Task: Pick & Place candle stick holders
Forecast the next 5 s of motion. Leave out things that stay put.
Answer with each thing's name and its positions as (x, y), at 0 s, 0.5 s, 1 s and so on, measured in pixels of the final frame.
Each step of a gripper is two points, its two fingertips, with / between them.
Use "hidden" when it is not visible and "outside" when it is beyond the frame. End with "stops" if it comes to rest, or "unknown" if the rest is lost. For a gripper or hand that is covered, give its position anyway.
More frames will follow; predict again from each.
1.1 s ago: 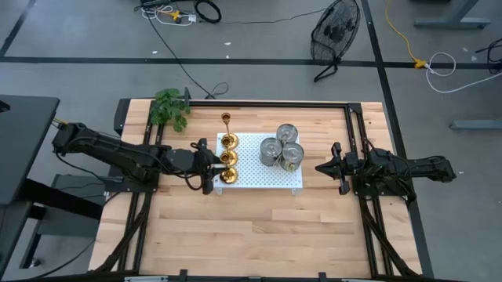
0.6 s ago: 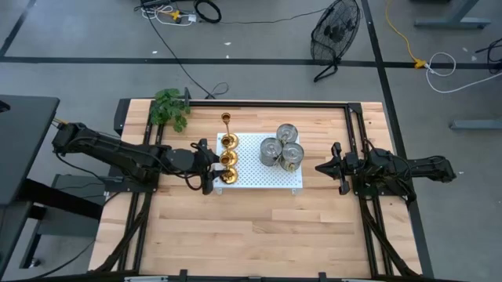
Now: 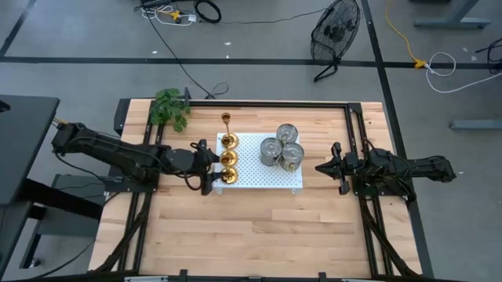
robot's left gripper: (228, 160)/(230, 172) (220, 163)/(221, 175) (216, 162)/(217, 173) (213, 165)/(213, 169) (211, 166)/(211, 167) (210, 176)/(210, 176) (205, 170)/(205, 170) (202, 168)/(202, 168) (198, 166)/(198, 166) stops

